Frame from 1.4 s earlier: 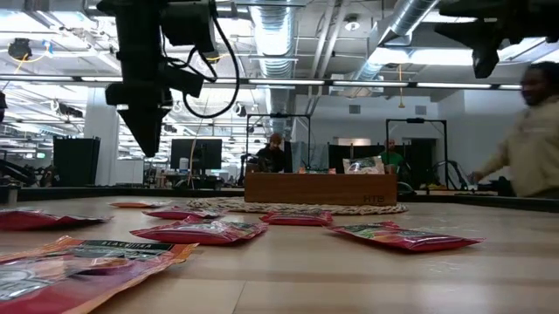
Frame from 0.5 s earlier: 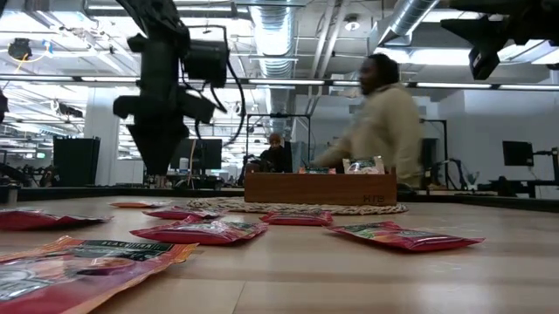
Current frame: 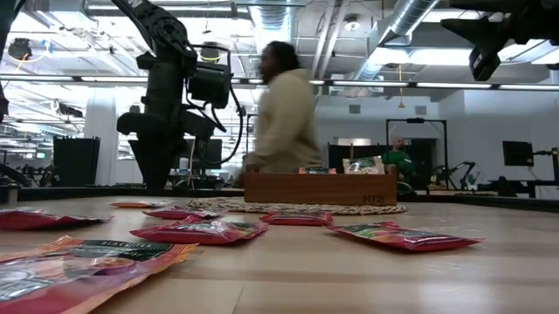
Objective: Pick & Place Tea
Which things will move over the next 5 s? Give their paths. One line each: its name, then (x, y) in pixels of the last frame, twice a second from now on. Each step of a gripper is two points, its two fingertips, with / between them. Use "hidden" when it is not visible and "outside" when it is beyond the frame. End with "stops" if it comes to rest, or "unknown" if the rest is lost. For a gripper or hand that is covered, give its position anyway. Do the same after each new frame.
orange-red tea packet: (140, 205) (142, 203) (144, 201) (147, 199) (225, 146) (293, 107) (320, 128) (321, 144) (315, 158) (312, 169) (314, 170)
robot's left gripper: (158, 190)/(150, 189) (141, 213)/(130, 214) (142, 214)/(137, 215) (157, 196)/(157, 196) (230, 105)/(230, 105) (305, 103)/(305, 103) (328, 119)/(328, 119) (333, 126)/(333, 126) (318, 143)/(318, 143) (320, 150)/(320, 150) (320, 152)/(320, 152)

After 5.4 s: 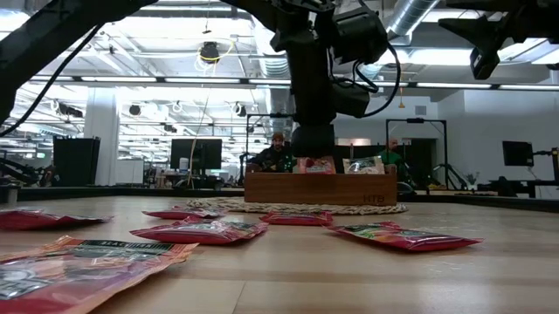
robot's left gripper: (319, 153)/(319, 153) (319, 154)/(319, 154) (318, 154)/(318, 157) (319, 149)/(318, 155) (304, 123)/(303, 130) (254, 82)/(256, 81) (216, 26)/(218, 21) (61, 103)/(60, 99) (11, 160)/(6, 160) outside outside
robot's right gripper: (444, 5)/(438, 21) (444, 5)/(438, 21) (444, 4)/(438, 20) (444, 4)/(438, 20) (444, 4)/(438, 20) (444, 4)/(438, 21) outside/(422, 10) outside/(420, 10) (419, 3)/(417, 18) (416, 10)/(414, 24) (416, 10)/(414, 24)

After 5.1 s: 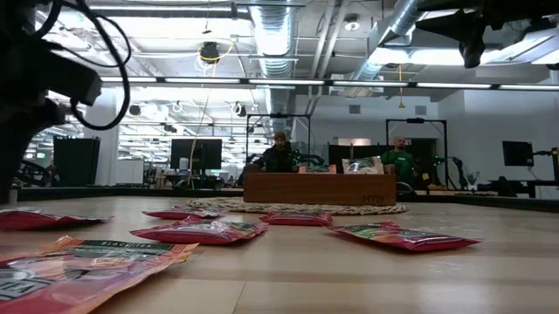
orange-red tea packet: hidden hidden hidden (12, 192) (73, 145) (183, 71) (247, 39) (263, 35) (263, 40) (264, 42) (267, 42)
robot's left gripper: outside (6, 189)/outside outside outside (74, 122)/(74, 122) (196, 49)/(196, 49) (254, 46)/(254, 46) (262, 37)/(262, 37) (260, 43)/(260, 43) (263, 45)/(263, 45) (266, 43)/(266, 43)
robot's right gripper: (416, 10)/(414, 24) (416, 10)/(415, 24) (417, 10)/(415, 24) (417, 9)/(415, 24) outside/(411, 14) outside (332, 6)/(331, 29) (295, 7)/(294, 36) (274, 15)/(275, 39) (274, 19)/(276, 40) (275, 28)/(277, 43)

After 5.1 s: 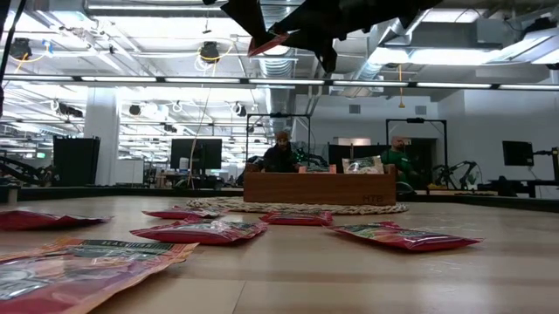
orange-red tea packet: (268, 42) (269, 41) (275, 65) (289, 83) (306, 92) (311, 127) (314, 147) (317, 159) (318, 162) stops
robot's left gripper: (266, 43)/(266, 43) (267, 43)/(267, 43) (267, 41)/(267, 42) (222, 54)/(220, 59) (147, 77)/(149, 81) (150, 86)/(155, 86) (151, 88)/(156, 88) (152, 88)/(157, 88) (156, 87)/(161, 86) stops
robot's right gripper: (276, 30)/(277, 41) (276, 36)/(276, 36) (279, 49)/(279, 49) (297, 83)/(297, 83) (310, 80)/(310, 80) (317, 105)/(317, 105) (315, 137)/(315, 137) (322, 144)/(322, 144) (323, 143)/(323, 143) (324, 145)/(324, 145) (324, 147)/(326, 149)

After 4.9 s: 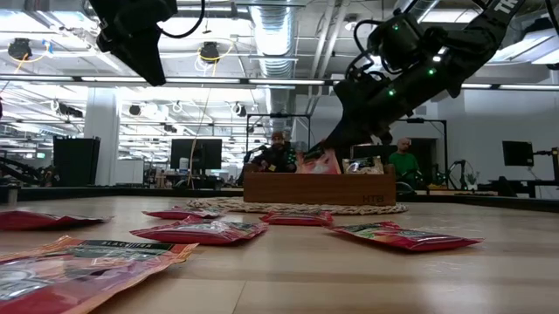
robot's left gripper: (159, 85)/(163, 85) (159, 85)/(164, 85) (163, 84)/(168, 83) (163, 84)/(168, 83) (167, 82)/(171, 81) (169, 81)/(173, 80) (172, 80)/(176, 78) (177, 78)/(181, 75) stops
robot's right gripper: (323, 146)/(324, 146) (322, 146)/(327, 149) (327, 148)/(330, 149) (331, 154)/(331, 154) (328, 153)/(328, 153) (319, 172)/(319, 172) (316, 163)/(316, 163) (313, 154)/(313, 154) (312, 174)/(312, 174) (309, 157)/(309, 157) (337, 99)/(337, 99)

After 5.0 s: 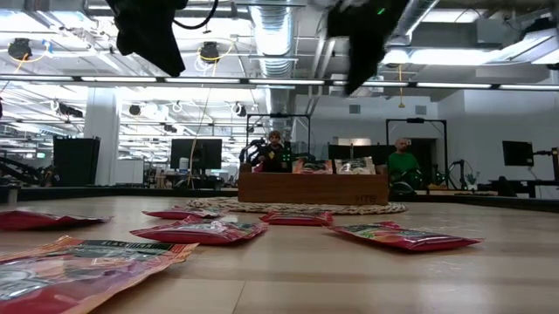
orange-red tea packet: (70, 273) (70, 273) (70, 273) (70, 273) (70, 273) (70, 273) (70, 271) (71, 269) (71, 267) (69, 263) (67, 258)
robot's left gripper: (180, 77)/(183, 72) (167, 105)/(168, 99) (174, 4)/outside outside (38, 91)/outside (111, 174)/(77, 133) (113, 220)/(76, 211) (80, 290)/outside (57, 303)/(50, 306) (65, 287)/(65, 287) (74, 239)/(74, 239)
robot's right gripper: (337, 99)/(337, 99) (453, 50)/(453, 50) (462, 83)/(462, 83) (459, 76)/(459, 76) (467, 69)/(467, 69) (474, 63)/(474, 63) stops

